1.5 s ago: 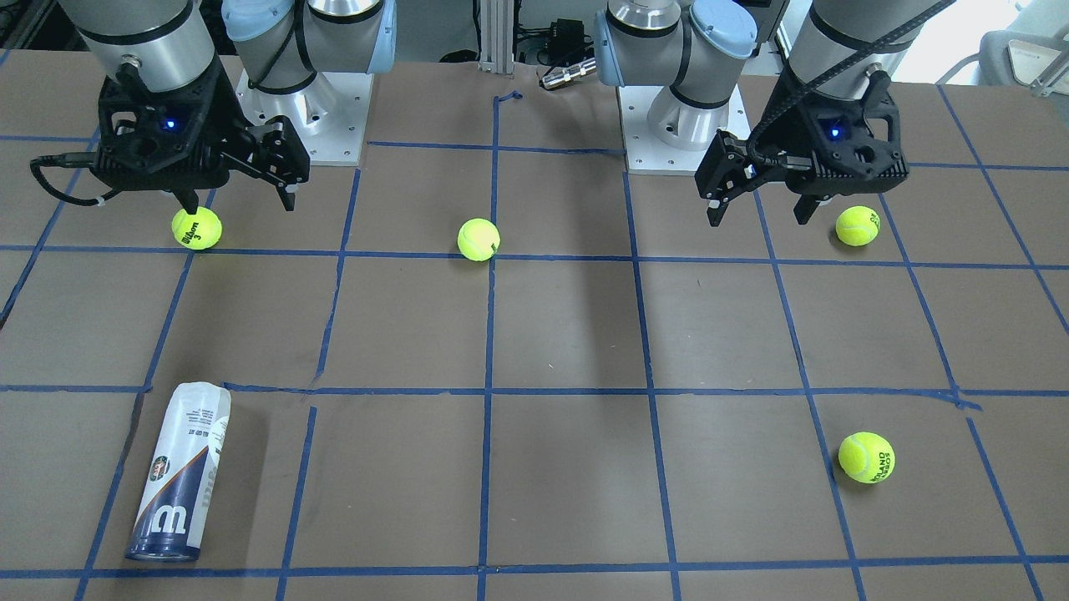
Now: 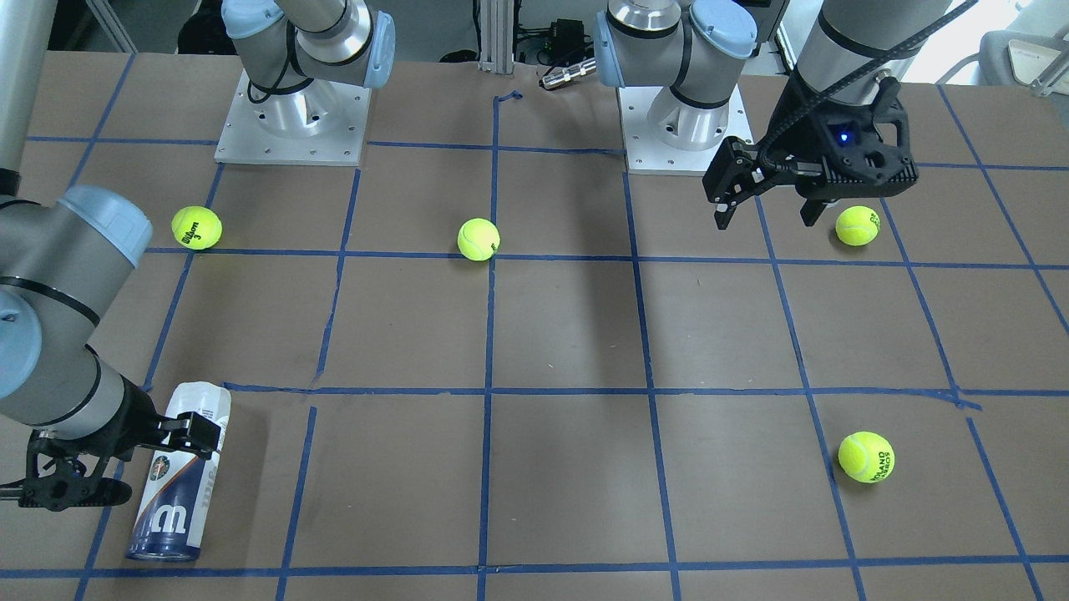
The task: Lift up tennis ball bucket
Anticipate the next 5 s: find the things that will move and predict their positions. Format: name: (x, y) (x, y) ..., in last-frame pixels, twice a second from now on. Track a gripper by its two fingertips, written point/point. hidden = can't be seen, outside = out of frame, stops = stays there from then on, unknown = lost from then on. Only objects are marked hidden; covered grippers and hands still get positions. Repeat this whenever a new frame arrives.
white and blue tennis ball can: (180, 471) (181, 471) (182, 471) (183, 471) (184, 471) (185, 471) (221, 472) (258, 473) (329, 460) (439, 431) (523, 410)
robot's left gripper: (801, 222)/(722, 225) (801, 222)/(722, 226) (803, 222)/(724, 225) (803, 220)/(724, 224) (805, 218)/(726, 222) (809, 218)/(730, 222) (811, 217)/(733, 222) (812, 217)/(733, 222) (822, 216)/(743, 221) (847, 219)/(767, 219) (848, 218)/(768, 218)
robot's right gripper: (207, 451)/(133, 452) (225, 466)/(155, 468) (225, 466)/(159, 468) (223, 468)/(160, 469) (227, 469)/(165, 470) (226, 469)/(171, 471) (223, 471)/(174, 473) (251, 473)/(199, 478) (379, 452)/(326, 469) (488, 404)/(449, 438) (533, 396)/(519, 441)

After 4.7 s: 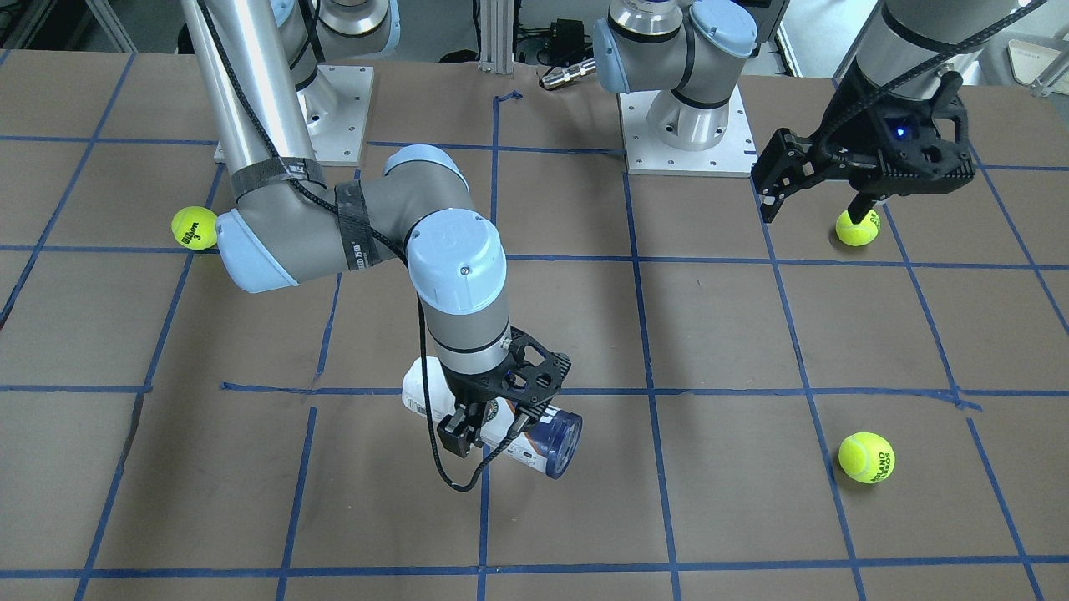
white and blue tennis ball can: (491, 417) (553, 404) (573, 405) (579, 407) stops
robot's left gripper: (847, 219)/(767, 219) (850, 218)/(769, 218) (851, 217)/(770, 217) (851, 217)/(771, 217) (850, 219)/(770, 219) (829, 235)/(752, 230) (773, 276)/(705, 262) (717, 333)/(660, 316) (696, 370)/(646, 349) (684, 395)/(638, 373) (673, 405)/(629, 384)
robot's right gripper: (505, 399)/(478, 440) (562, 385)/(557, 432) (576, 378)/(579, 426) (574, 377)/(578, 429) (574, 374)/(576, 430) (541, 350)/(533, 413) (447, 298)/(414, 366) (319, 247)/(257, 312) (280, 184)/(198, 230) (276, 179)/(181, 206) (285, 193)/(186, 209)

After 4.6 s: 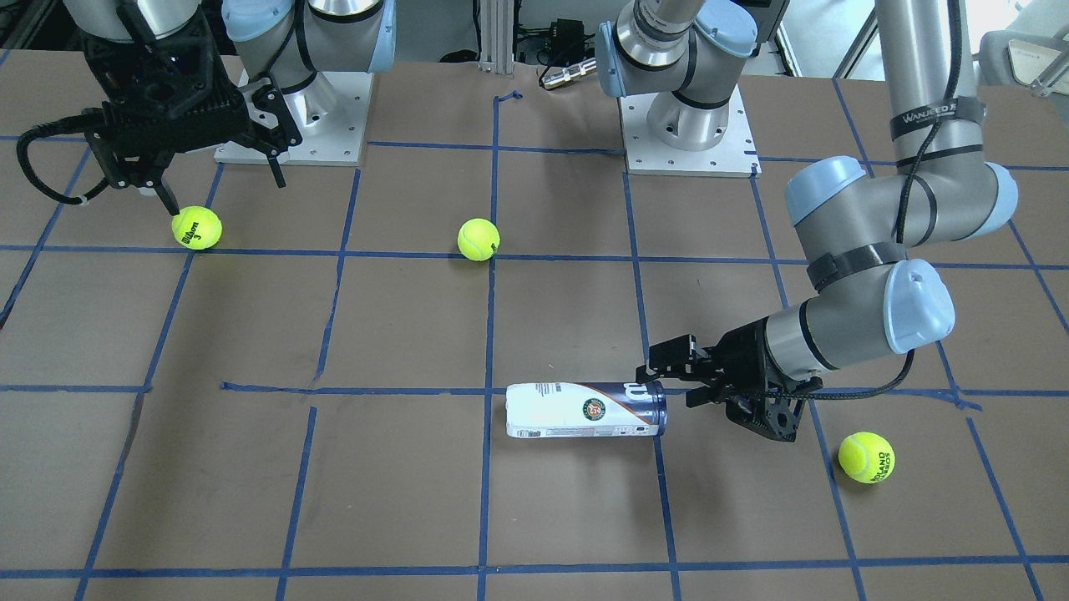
white and blue tennis ball can: (586, 409) (586, 409) (586, 409) (590, 416) (599, 429) (610, 435) (623, 433) stops
robot's left gripper: (683, 399)/(637, 377) (668, 405)/(625, 385) (657, 408)/(618, 389) (641, 408)/(627, 402) (648, 417)/(639, 415) (635, 418)/(635, 418) (630, 407)/(630, 407) (630, 409)/(630, 409) (610, 414)/(610, 414) (609, 411)/(593, 411) (628, 391)/(553, 391)
robot's right gripper: (279, 182)/(181, 207) (286, 194)/(187, 209) (283, 205)/(186, 211) stops

